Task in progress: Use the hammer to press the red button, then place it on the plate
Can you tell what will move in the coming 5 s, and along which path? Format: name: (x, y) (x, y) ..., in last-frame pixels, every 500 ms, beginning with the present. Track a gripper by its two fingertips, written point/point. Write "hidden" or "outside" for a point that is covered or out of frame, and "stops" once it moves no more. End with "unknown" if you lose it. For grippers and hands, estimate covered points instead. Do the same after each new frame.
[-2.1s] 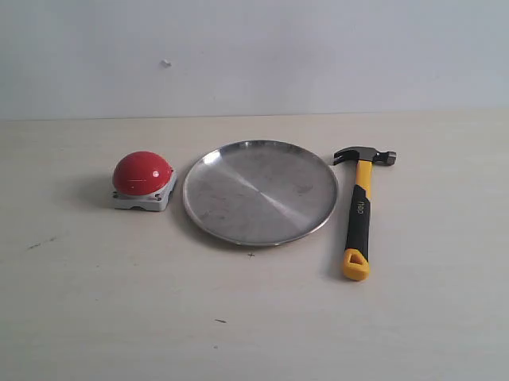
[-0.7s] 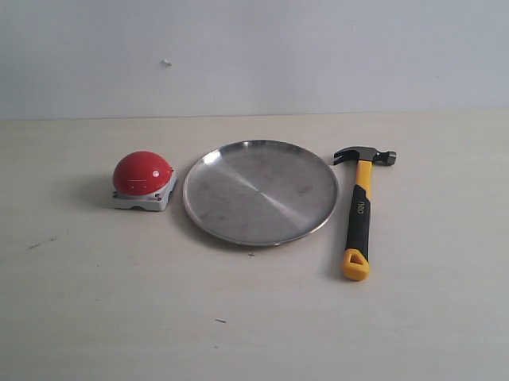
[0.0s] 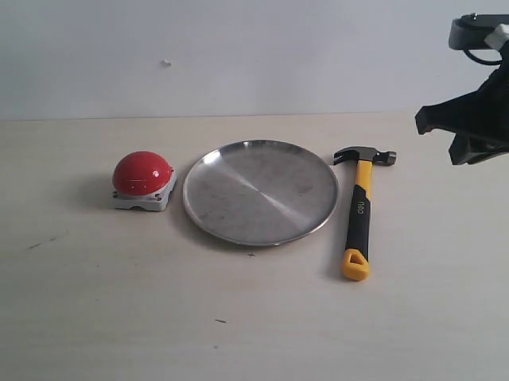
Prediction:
yellow and black claw hammer: (360, 208) (360, 208) (360, 208) (360, 208) (360, 208) (361, 208) (370, 211) (378, 205) (366, 203) (343, 210) (264, 221)
robot's right gripper: (451, 157)/(465, 157) (409, 175)/(445, 175) (375, 155)/(409, 159) (347, 152)/(379, 159) (350, 173)/(381, 178) (349, 173)/(379, 179) (355, 177)/(373, 181) (356, 175)/(374, 176) (347, 139)/(365, 141) (327, 144)/(343, 150) (283, 134)/(294, 147)

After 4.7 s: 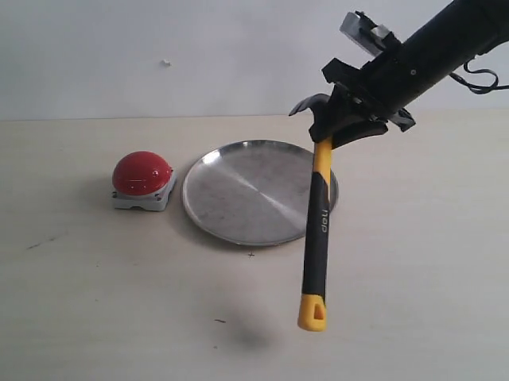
yellow and black claw hammer: (319, 208) (227, 229) (148, 246) (133, 245) (133, 244) (134, 244) (136, 243) (140, 240) (141, 238) (142, 237) (145, 235)
robot's left gripper: outside outside outside outside outside outside (38, 217)/(69, 227) (99, 225)/(114, 252) (112, 231)/(135, 259) (126, 235)/(151, 263) (136, 269)/(161, 292)
robot's right gripper: (309, 138)/(324, 146) (263, 143)/(273, 156) (164, 151)/(176, 165) (155, 146)/(168, 159) (157, 151)/(169, 164) (158, 151)/(171, 164) (159, 152)/(172, 165) (169, 151)/(183, 164) stops

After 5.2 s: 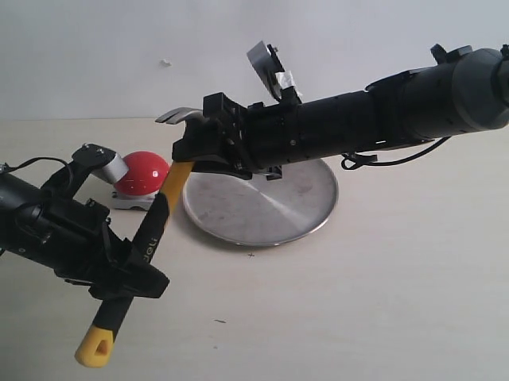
yellow and black claw hammer: (146, 234) (158, 228) (159, 227) (159, 227) (158, 223) (156, 201) (155, 178) (155, 164) (149, 136) (126, 113) (85, 134)
robot's left gripper: (143, 265)/(167, 288) (145, 265)/(169, 288) (147, 259)/(172, 280) (151, 277)/(175, 298) (159, 276)/(169, 285) (157, 225)/(169, 233) (152, 210)/(165, 217) (151, 188)/(165, 194) (146, 178)/(161, 182) (117, 148)/(133, 152) (78, 173)/(96, 176)
robot's right gripper: (174, 151)/(188, 162) (183, 150)/(198, 162) (184, 150)/(199, 162) (184, 150)/(199, 161) (184, 150)/(199, 161) (184, 141)/(205, 159) (179, 135)/(206, 162) (175, 125)/(204, 153) (247, 198)/(256, 200) (418, 218)/(419, 218) (479, 269)/(480, 269)

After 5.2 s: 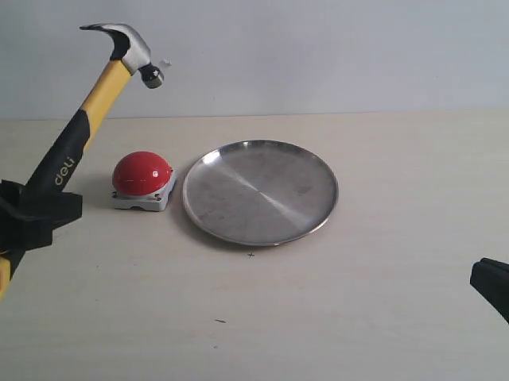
yellow and black claw hammer: (66, 151) (12, 135) hidden (2, 127) hidden (58, 187) (80, 158) (71, 130) (61, 102) (66, 147) (62, 156)
robot's left gripper: (62, 194)/(81, 196) outside/(15, 162) outside outside outside/(17, 197) (49, 237)/(69, 237) (83, 204)/(102, 204) (78, 200)/(97, 199) (73, 188)/(94, 188) (63, 143)/(84, 143) (66, 217)/(86, 218)
robot's right gripper: (477, 278)/(477, 277) (466, 284)/(466, 284) stops

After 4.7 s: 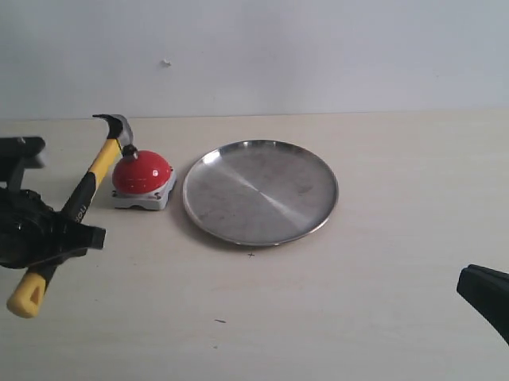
yellow and black claw hammer: (76, 208) (53, 122) (129, 98) (199, 116) (232, 141) (246, 155) (253, 157) (255, 161) (253, 167) (255, 172) (260, 175)
robot's left gripper: (70, 234)/(89, 234) (52, 160)/(73, 158) (143, 147)/(163, 144) (219, 138)/(234, 130) (273, 173)/(285, 164) (260, 164)/(273, 155) (260, 187)/(272, 178) (266, 190)/(278, 182) (262, 195)/(275, 187) (266, 200)/(278, 192) (266, 198)/(285, 186)

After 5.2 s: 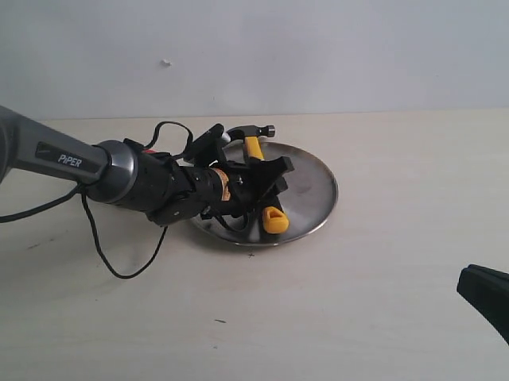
robot's left gripper: (265, 198)/(288, 184) (254, 193)/(280, 181) (244, 122)/(245, 122) (188, 1)/(188, 1) (76, 68)/(76, 68) outside outside outside stops
robot's right gripper: (464, 285)/(465, 285) (464, 285)/(465, 285) (465, 284)/(466, 284) (466, 284)/(466, 284) (466, 284)/(466, 284) (466, 284)/(466, 284) (466, 284)/(466, 284) (466, 284)/(466, 284) (466, 284)/(466, 284) outside outside

